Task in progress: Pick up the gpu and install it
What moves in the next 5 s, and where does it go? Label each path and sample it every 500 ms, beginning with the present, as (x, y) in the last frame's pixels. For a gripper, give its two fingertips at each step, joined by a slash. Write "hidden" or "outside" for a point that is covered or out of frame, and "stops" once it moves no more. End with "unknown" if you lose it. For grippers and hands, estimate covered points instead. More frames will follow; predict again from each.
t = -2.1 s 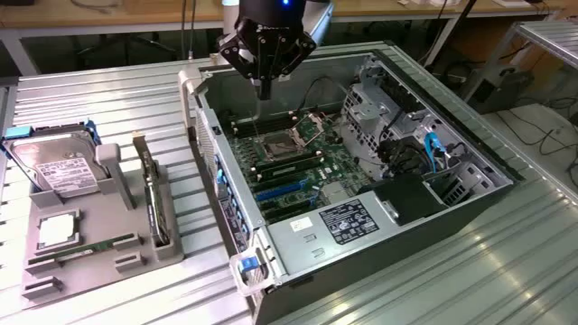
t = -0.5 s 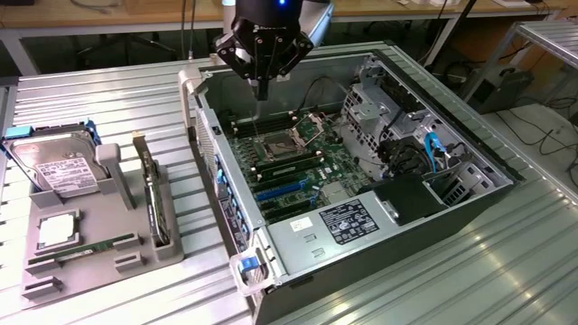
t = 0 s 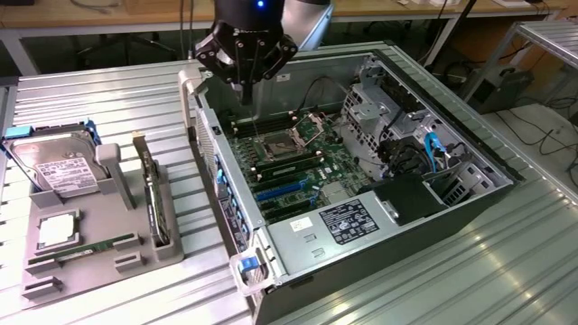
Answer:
gripper: (245, 103)/(245, 103) (229, 108)/(229, 108) (208, 116)/(207, 116) (187, 124)/(187, 124) (163, 137)/(162, 137) (150, 148)/(150, 148) (150, 149)/(150, 149) (150, 149)/(150, 149) (150, 149)/(150, 149) (158, 147)/(141, 150) (161, 151)/(139, 155)

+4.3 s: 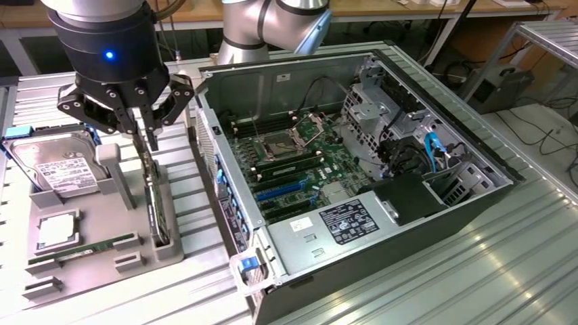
gripper: (153, 148)/(147, 149) (161, 148)/(139, 152) (158, 156)/(136, 160) (155, 163)/(133, 167) (160, 166)/(128, 172) (162, 171)/(130, 177) (163, 175)/(133, 181) (164, 176)/(133, 182) (164, 176)/(133, 182) (164, 179)/(134, 185) (164, 182)/(134, 189)

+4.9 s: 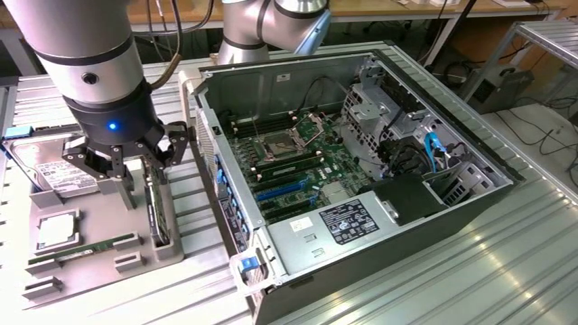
gripper: (164, 182)/(134, 188) (164, 185)/(135, 191) (165, 189)/(136, 194) (164, 192)/(136, 197) (164, 194)/(136, 199) (165, 196)/(137, 200) (166, 197)/(138, 201) stops

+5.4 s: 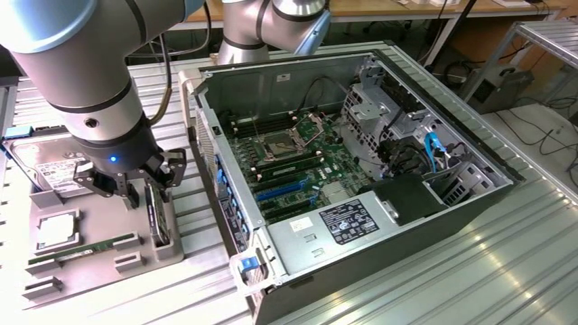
graphics card: (154, 197) (154, 197) (152, 197) (151, 198) (153, 197) (154, 197) (156, 197) (157, 197) (158, 195) (157, 191) (155, 183)
gripper: (166, 199)/(139, 204) (166, 199)/(139, 204) (162, 201)/(145, 204) (159, 201)/(147, 203) (160, 201)/(148, 203) (162, 200)/(151, 203) (166, 199)/(155, 202) (166, 199)/(155, 202) (165, 198)/(154, 202) (164, 195)/(153, 198) (160, 181)/(148, 185)

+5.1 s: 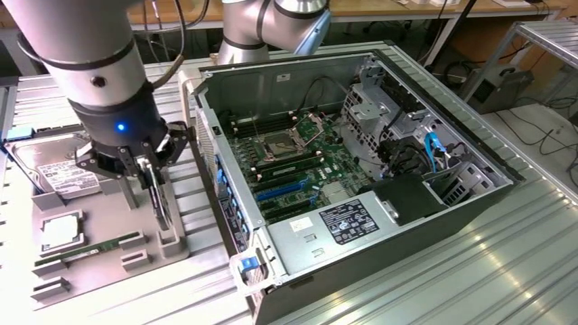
graphics card: (154, 181) (158, 168) (161, 155) (165, 141) (168, 128) (188, 115) (207, 109) (225, 105) (244, 103) (260, 101) (278, 101)
gripper: (159, 178)/(147, 181) (156, 163)/(144, 167) (157, 152)/(143, 155) (165, 135)/(151, 138) (178, 118)/(163, 122) (197, 104)/(182, 107) (215, 99)/(200, 102) (232, 96)/(219, 99) (250, 93)/(237, 95) (266, 93)/(253, 95) (281, 95)/(270, 97)

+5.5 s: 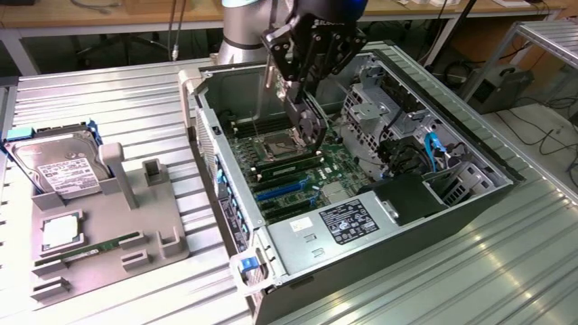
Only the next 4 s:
graphics card: (301, 102) (316, 101) (323, 101) stops
gripper: (306, 99)/(296, 101) (325, 101)/(315, 102) (330, 101)/(321, 103) stops

